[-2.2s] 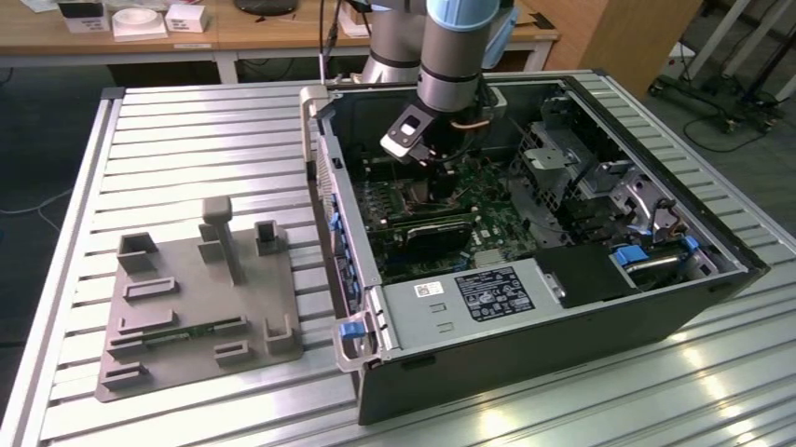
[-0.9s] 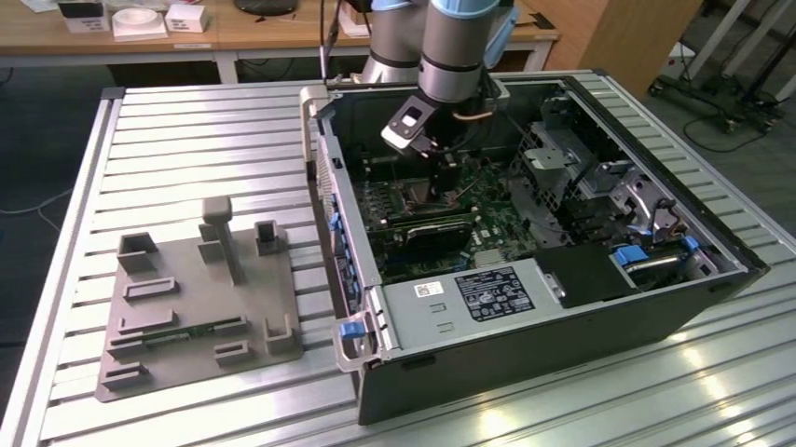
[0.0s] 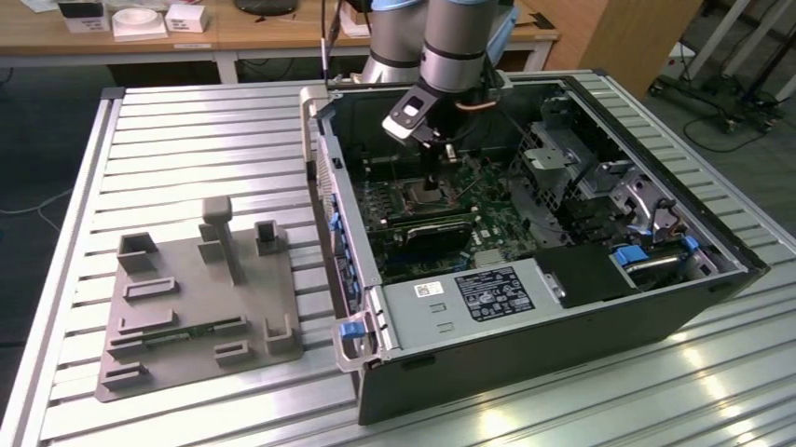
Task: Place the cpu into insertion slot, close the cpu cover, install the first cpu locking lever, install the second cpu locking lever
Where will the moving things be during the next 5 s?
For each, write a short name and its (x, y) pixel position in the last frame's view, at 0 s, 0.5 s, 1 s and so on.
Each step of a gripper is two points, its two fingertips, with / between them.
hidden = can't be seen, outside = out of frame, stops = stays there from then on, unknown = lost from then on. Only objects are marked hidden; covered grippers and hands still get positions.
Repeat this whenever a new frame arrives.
gripper: (433, 193)/(426, 178) (431, 188)/(428, 181) (430, 184)/(430, 184) (430, 184)/(430, 184) (430, 184)/(430, 184) (429, 183)/(429, 183) (429, 182)/(429, 182) (429, 182)/(429, 182) (429, 182)/(429, 182) (430, 177)/(430, 177) (431, 174)/(431, 174)

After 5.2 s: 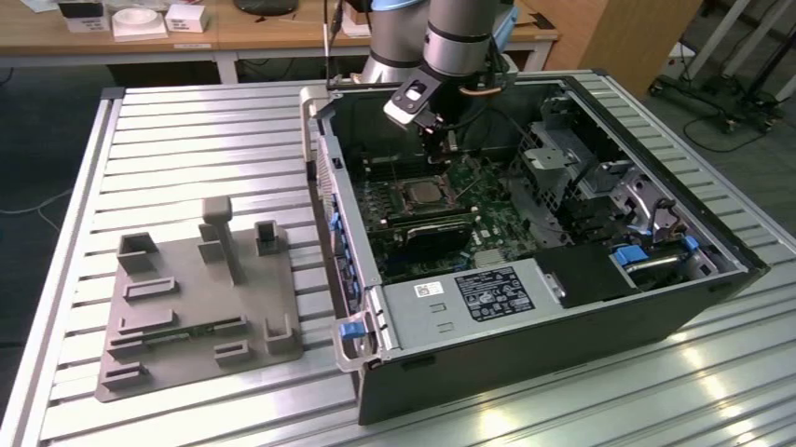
gripper: (431, 174)/(431, 174) (432, 174)/(432, 174) (436, 174)/(436, 174) (438, 174)/(438, 174) (438, 174)/(438, 174) (438, 173)/(438, 173) (439, 171)/(439, 171) (440, 170)/(440, 170) stops

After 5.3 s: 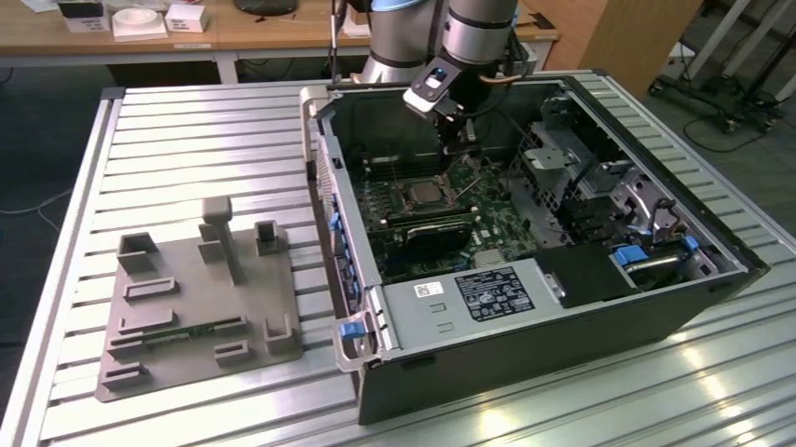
gripper: (446, 165)/(446, 165) (447, 164)/(447, 164) (449, 159)/(449, 159) (450, 155)/(450, 155) (451, 154)/(451, 154) (459, 154)/(459, 154) (467, 153)/(467, 153) (474, 152)/(474, 152) stops

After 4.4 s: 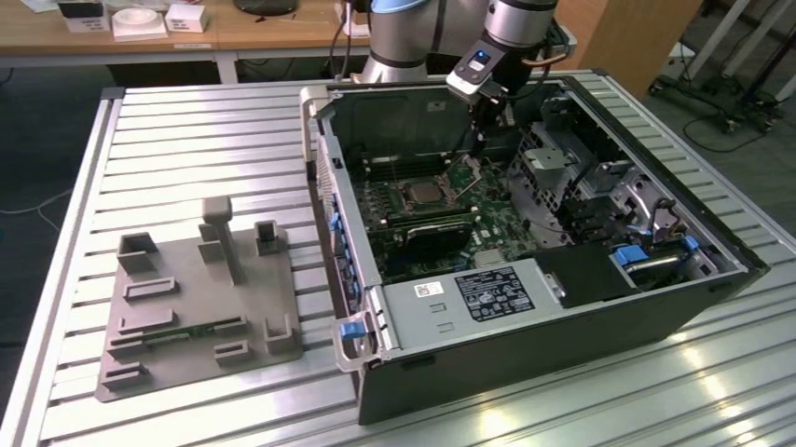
gripper: (477, 152)/(477, 152) (477, 152)/(477, 152) (479, 153)/(479, 153) (482, 153)/(482, 153) (483, 154)/(483, 154) (484, 157)/(484, 157) (484, 161)/(484, 161) (483, 164)/(483, 164) stops

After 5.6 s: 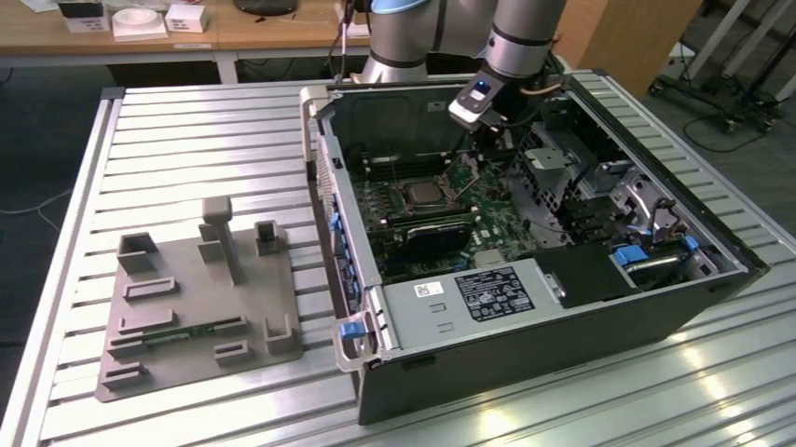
gripper: (477, 170)/(477, 170) (477, 170)/(477, 170) (476, 170)/(476, 170) (474, 171)/(474, 171) (470, 172)/(470, 171) (466, 172)/(466, 172) (465, 173)/(465, 173) (463, 173)/(463, 173) (461, 174)/(461, 174) (457, 175)/(457, 175) (451, 176)/(451, 176)

